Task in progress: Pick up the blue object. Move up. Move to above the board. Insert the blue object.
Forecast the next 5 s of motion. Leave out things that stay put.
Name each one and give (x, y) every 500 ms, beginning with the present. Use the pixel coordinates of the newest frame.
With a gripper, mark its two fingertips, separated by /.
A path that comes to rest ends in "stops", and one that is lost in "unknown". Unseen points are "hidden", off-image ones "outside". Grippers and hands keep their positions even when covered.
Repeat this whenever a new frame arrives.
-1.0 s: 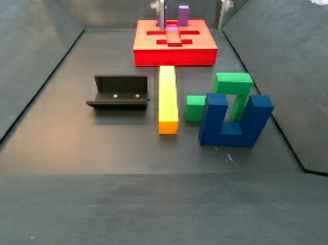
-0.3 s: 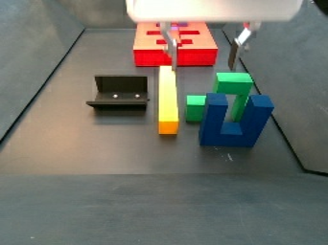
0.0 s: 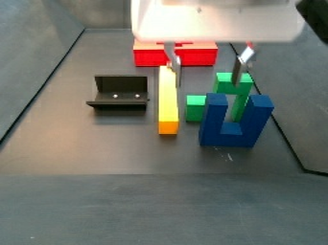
blue U-shaped block: (235, 121) (235, 121) (235, 121) (233, 120) (231, 119) (231, 116) (235, 106) (239, 96) (257, 42) (255, 0) hidden
gripper: (178, 85)/(231, 86) (181, 96)/(233, 97) (183, 107)/(232, 107) (185, 108)/(233, 110) (199, 108)/(221, 109) (197, 107)/(219, 108) (199, 105)/(220, 106) (201, 87)/(224, 88) (217, 5)/(248, 7) outside outside

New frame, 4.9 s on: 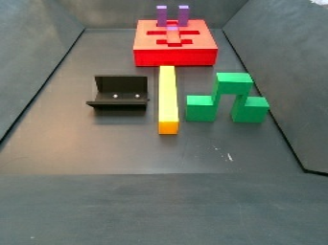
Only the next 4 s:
blue U-shaped block: hidden hidden hidden hidden (172, 5) (173, 17) (174, 23) (175, 27) (176, 30)
gripper: outside outside outside outside outside (150, 8)/(164, 7) (152, 11)/(165, 12) (156, 14)/(169, 14) (155, 27)/(168, 27)

